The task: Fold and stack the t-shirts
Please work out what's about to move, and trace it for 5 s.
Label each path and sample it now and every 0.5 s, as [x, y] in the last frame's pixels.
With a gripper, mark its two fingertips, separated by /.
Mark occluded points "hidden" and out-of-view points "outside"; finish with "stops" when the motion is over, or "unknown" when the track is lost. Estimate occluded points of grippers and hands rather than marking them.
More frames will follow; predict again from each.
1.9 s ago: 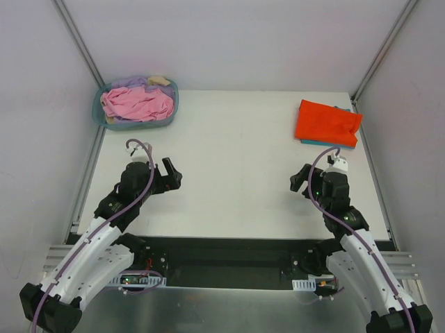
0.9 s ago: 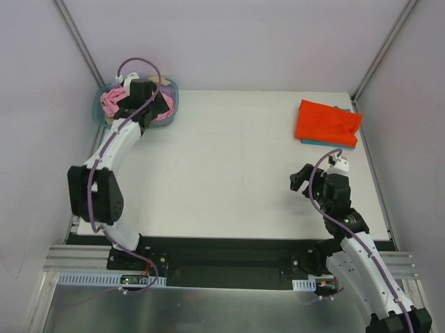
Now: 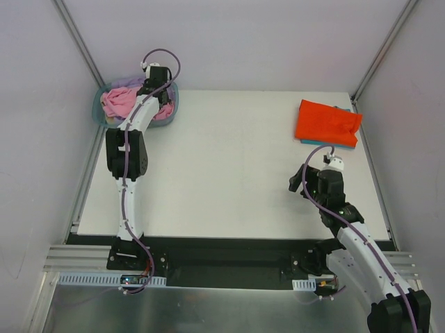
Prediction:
pink t-shirt: [138, 104] [171, 83] [216, 132] [220, 185] [218, 195] [218, 195] [219, 195] [224, 180] [222, 159] [233, 169] [234, 169]
robot's left gripper: [159, 101]/[159, 100] [155, 48]/[156, 48] [193, 66]/[194, 66] [217, 133]/[242, 144] [166, 192]/[190, 186] [165, 212]/[186, 201] [183, 203]/[188, 200] [183, 179]/[184, 179] [152, 134]/[153, 134] [133, 131]/[134, 131] [166, 118]/[174, 116]
robot's right gripper: [291, 179]/[312, 186] [296, 179]/[318, 187] [298, 180]/[320, 189] [297, 182]/[319, 191] [252, 197]/[273, 190] [218, 198]/[233, 186] [237, 188]/[238, 188] [271, 166]/[271, 166] [317, 140]/[317, 140] [354, 136]/[355, 136] [312, 135]/[315, 135]

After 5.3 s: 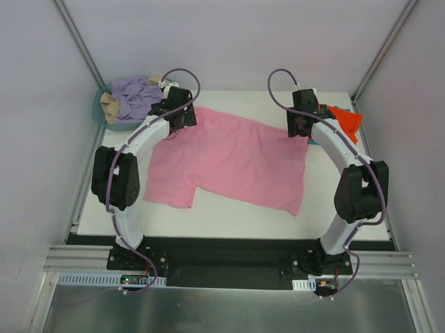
pink t-shirt: [225, 158] [225, 158] [225, 158] [225, 158] [225, 159] [225, 159] [225, 159] [225, 158] [222, 150] [221, 166] [218, 193]
robot's left gripper: [165, 125]/[188, 121] [146, 170]/[169, 159] [132, 200]/[150, 184] [148, 195]/[149, 195] [146, 192]/[146, 192] [144, 191]/[145, 190] [145, 193]/[145, 192] [143, 191]/[143, 190] [128, 139]/[129, 139] [39, 118]/[39, 118] [109, 58]/[110, 58]
robot's right gripper: [298, 133]/[320, 131] [307, 154]/[332, 160] [308, 171]/[332, 180] [306, 173]/[330, 183] [297, 197]/[320, 207] [293, 213]/[304, 220] [287, 213]/[295, 218] [293, 212]/[293, 212] [330, 154]/[330, 154] [410, 141]/[410, 141] [361, 118]/[361, 118]

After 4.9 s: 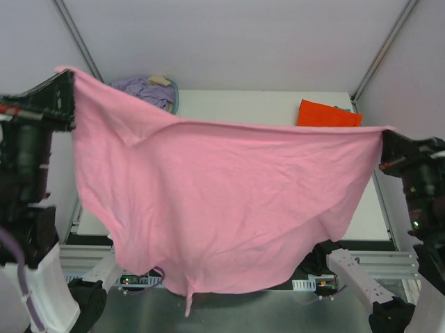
pink t-shirt: [214, 192] [225, 193] [226, 191] [226, 193] [226, 200] stops
robot's left gripper: [69, 66]/[70, 65] [165, 105]/[165, 104] [174, 118]/[175, 118] [167, 129]/[167, 129] [161, 156]/[161, 156] [160, 170]/[160, 169] [160, 176]/[161, 175] [164, 165]/[164, 165] [174, 154]/[175, 153] [174, 161]/[174, 161] [174, 162]/[175, 162]
robot's right gripper: [387, 128]/[387, 128] [312, 135]/[312, 135] [298, 139]/[298, 139] [303, 144]/[303, 144] [308, 152]/[308, 152] [311, 155]/[311, 155] [304, 175]/[321, 178] [248, 172]/[270, 169] [187, 196]/[202, 187] [179, 190]/[189, 184] [186, 184]/[187, 183]

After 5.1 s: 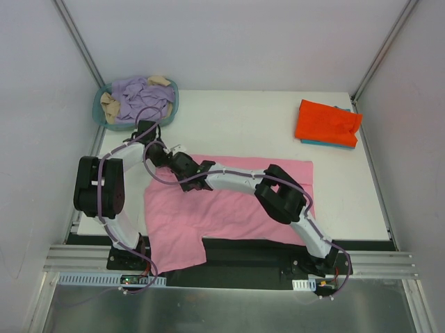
pink t-shirt: [226, 203] [226, 203] [226, 204] [226, 205] [226, 205] [226, 205] [225, 204] [226, 194] [225, 184] stops
robot's left gripper: [174, 162]/[174, 162] [171, 172]/[171, 172] [168, 199]/[168, 198] [165, 203]/[166, 203] [156, 215]/[172, 201] [159, 194]/[178, 179] [166, 178]/[184, 165] [165, 164]/[182, 150] [166, 154]/[183, 141] [167, 190]/[188, 179] [159, 240]/[178, 229]
robot's right gripper: [186, 184]/[187, 184] [190, 184]/[190, 184] [200, 197]/[201, 197] [206, 202]/[208, 201] [204, 210]/[222, 200] [227, 186]/[249, 180] [272, 169]/[293, 175] [278, 155]/[297, 164] [282, 148]/[301, 156] [291, 168]/[312, 178] [292, 172]/[313, 181]

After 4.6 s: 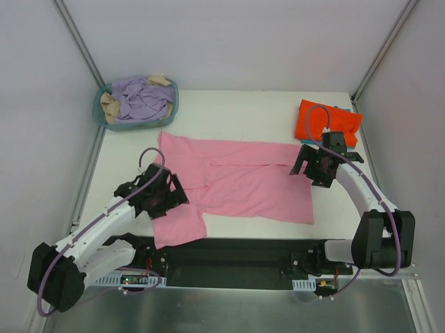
robot's left gripper: [167, 213]/[188, 201] [156, 243]/[173, 232] [157, 250]/[163, 246] [161, 239]/[162, 239] [163, 238]/[167, 236] [161, 243]/[169, 239] [168, 240]/[169, 240] [171, 220]/[172, 220] stops
robot's right gripper: [291, 173]/[312, 183] [292, 172]/[313, 181] [293, 172]/[314, 182] [295, 174]/[316, 183] [297, 179]/[319, 189] [297, 180]/[319, 190] [299, 180]/[321, 190] [300, 179]/[323, 189] [305, 194]/[326, 207] [302, 217]/[318, 230] [310, 223]/[312, 225]

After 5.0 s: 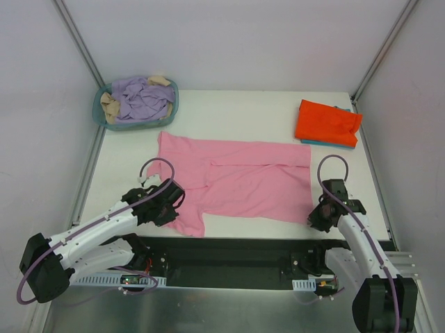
pink t-shirt: [227, 181] [227, 181] [227, 181] [228, 180] [229, 180] [229, 179] [227, 174] [228, 168] stops
robot's left gripper: [170, 218]/[171, 218] [169, 221]/[169, 221] [171, 214]/[172, 214] [172, 206]/[172, 206] [172, 206]/[172, 206] [171, 202]/[172, 202] [168, 175]/[168, 175] [167, 155]/[168, 155] [166, 146]/[166, 146] [160, 142]/[182, 133] [166, 170]/[184, 162]
robot's right gripper: [310, 223]/[312, 225] [313, 223]/[313, 223] [308, 209]/[308, 209] [310, 213]/[316, 216] [308, 220]/[312, 223] [309, 214]/[309, 214] [305, 190]/[305, 190] [304, 170]/[304, 170] [306, 164]/[307, 164] [300, 154]/[320, 165] [295, 173]/[317, 183]

